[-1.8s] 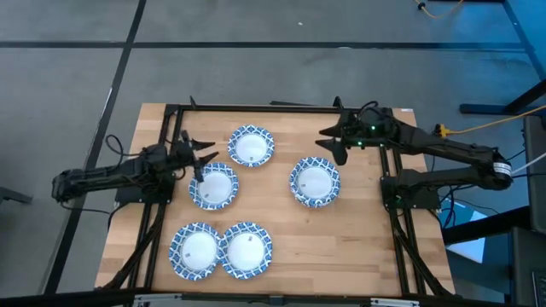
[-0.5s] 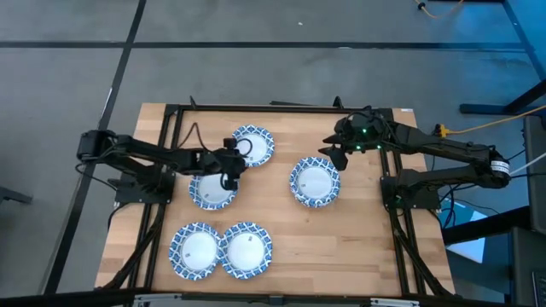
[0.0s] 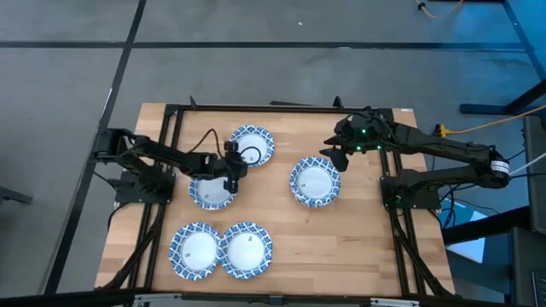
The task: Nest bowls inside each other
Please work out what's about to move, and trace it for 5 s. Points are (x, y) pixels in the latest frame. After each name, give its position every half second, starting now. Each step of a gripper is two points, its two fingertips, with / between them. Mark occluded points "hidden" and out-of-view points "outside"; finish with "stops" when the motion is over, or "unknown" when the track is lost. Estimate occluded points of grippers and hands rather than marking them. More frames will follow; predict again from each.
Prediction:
blue patterned paper bowl: (251, 146) (251, 146) (261, 140) (281, 149) (304, 161) (314, 176) (311, 180) (310, 181) (312, 178) (315, 173) (315, 173)
robot's left gripper: (245, 158)/(244, 166) (245, 161)/(244, 164) (254, 157)/(254, 157) (271, 160)/(271, 160) (289, 178)/(289, 178) (300, 189)/(300, 189) (298, 191)/(297, 193) (300, 189)/(298, 197) (307, 178)/(305, 186) (304, 184)/(302, 192) (282, 165)/(281, 174)
robot's right gripper: (320, 152)/(324, 143) (320, 152)/(324, 143) (320, 147)/(324, 138) (343, 132)/(348, 122) (347, 127)/(353, 119) (347, 128)/(353, 120) (347, 130)/(353, 121) (347, 132)/(354, 124) (348, 134)/(354, 126) stops

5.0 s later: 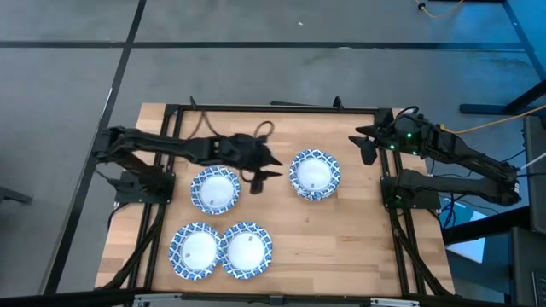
blue patterned paper bowl: (215, 190) (215, 190) (215, 190) (215, 190) (215, 190) (215, 190) (215, 189) (214, 187) (216, 183) (236, 165) (282, 150)
robot's left gripper: (282, 165)/(281, 174) (245, 173)/(245, 180) (232, 184)/(233, 191) (232, 184)/(234, 192) (231, 201)/(233, 209) (222, 206)/(226, 213) (220, 204)/(224, 211) (217, 205)/(220, 212) (219, 205)/(220, 206) (236, 177)/(236, 177) (275, 164)/(275, 164)

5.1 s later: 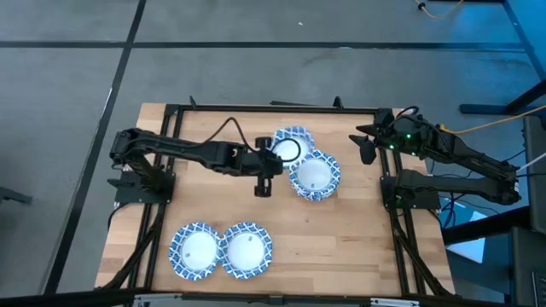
blue patterned paper bowl: (315, 173) (315, 173) (301, 172) (296, 172) stops
blue patterned paper bowl: (291, 148) (311, 168) (301, 167) (297, 168) (294, 169) stops
blue patterned paper bowl: (315, 176) (315, 176) (300, 175) (295, 174) stops
blue patterned paper bowl: (245, 250) (245, 250) (245, 250) (245, 250) (245, 250) (245, 250) (245, 250) (245, 250) (245, 250) (249, 244) (273, 212)
robot's left gripper: (279, 166)/(279, 166) (297, 183)/(297, 183) (289, 182)/(289, 182) (283, 181)/(283, 182) (286, 182)/(285, 190) (270, 195)/(268, 204) (246, 212)/(243, 221) (241, 222)/(240, 229) (242, 226)/(241, 233) (245, 226)/(245, 227) (269, 204)/(269, 204)

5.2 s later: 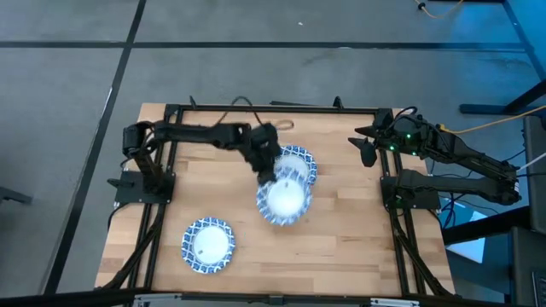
blue patterned paper bowl: (284, 197) (292, 154) (292, 168) (293, 169) stops
robot's left gripper: (276, 182)/(276, 182) (279, 147)/(279, 147) (279, 160)/(279, 160) (282, 158)/(284, 160) (282, 158)/(285, 161) (260, 134)/(265, 138) (229, 152)/(232, 158) (230, 171)/(231, 178) (214, 201)/(213, 209) (214, 213)/(213, 221) (213, 217)/(212, 224)

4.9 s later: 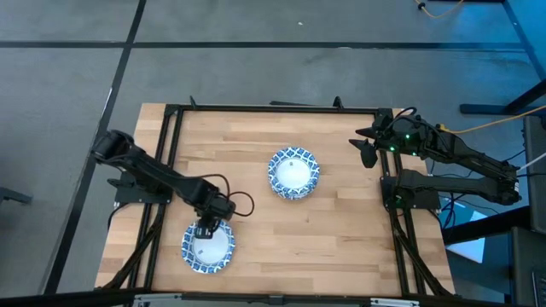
blue patterned paper bowl: (208, 245) (217, 244) (267, 215) (285, 185) (293, 168) (290, 170) stops
robot's left gripper: (213, 216)/(212, 224) (217, 222)/(217, 222) (256, 201)/(256, 201) (272, 155)/(272, 155) (277, 158)/(277, 158) (272, 159)/(272, 159) (271, 160)/(273, 161) (271, 147)/(275, 149) (255, 107)/(258, 113) (231, 121)/(233, 128) (225, 141)/(227, 148)
robot's right gripper: (349, 141)/(355, 132) (349, 141)/(355, 132) (349, 141)/(355, 132) (349, 141)/(355, 132) (350, 141)/(356, 132) (350, 141)/(356, 132) (350, 141)/(356, 133) (350, 141)/(356, 133) (356, 139)/(361, 130) (371, 131)/(378, 122) (355, 140)/(361, 131)

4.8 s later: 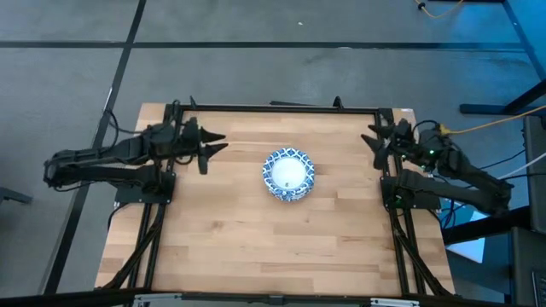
robot's left gripper: (225, 136)/(227, 143) (222, 147)/(224, 153) (218, 147)/(220, 153) stops
robot's right gripper: (362, 135)/(369, 126) (350, 146)/(355, 137) (349, 150)/(354, 141) stops

